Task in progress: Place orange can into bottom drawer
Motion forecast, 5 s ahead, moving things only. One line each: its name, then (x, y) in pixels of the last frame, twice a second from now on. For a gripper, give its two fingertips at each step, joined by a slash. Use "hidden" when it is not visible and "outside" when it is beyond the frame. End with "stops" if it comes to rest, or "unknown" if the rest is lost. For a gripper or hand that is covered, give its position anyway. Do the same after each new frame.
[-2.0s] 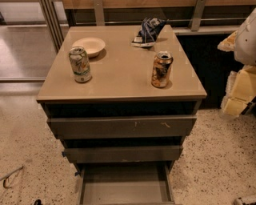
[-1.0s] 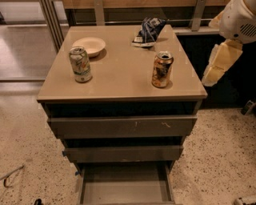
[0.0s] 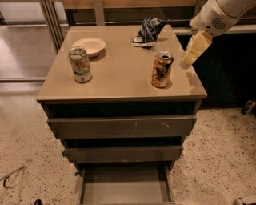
orange can: (162, 70) (162, 70) (162, 70) (162, 70) (162, 70) (162, 70) (162, 69) (164, 71) (168, 78) (172, 85) (172, 91)
robot gripper with yellow fingers: (183, 66)/(190, 24) (178, 69)/(185, 28) (170, 72)/(179, 32) (163, 75)/(172, 37) (160, 77)/(169, 44) (157, 77)/(165, 50) (157, 72)/(162, 57) (159, 75)/(164, 60) (163, 82)/(167, 64) (168, 90)/(171, 69) (168, 97)/(171, 74)

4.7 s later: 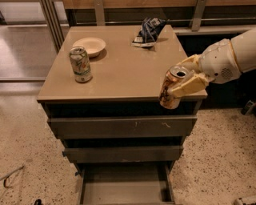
orange can: (174, 87) (172, 93) (169, 109) (165, 130) (161, 150) (154, 161) (143, 172) (142, 173) (140, 175) (139, 177) (139, 178)
robot gripper with yellow fingers: (170, 92)/(172, 70) (168, 99)/(170, 76) (165, 115)/(166, 93) (161, 136)/(162, 114) (157, 157)/(157, 136) (149, 169)/(149, 148) (138, 180)/(139, 162) (138, 181)/(138, 163) (136, 184)/(136, 166) (136, 184)/(136, 168) (136, 186)/(136, 170)

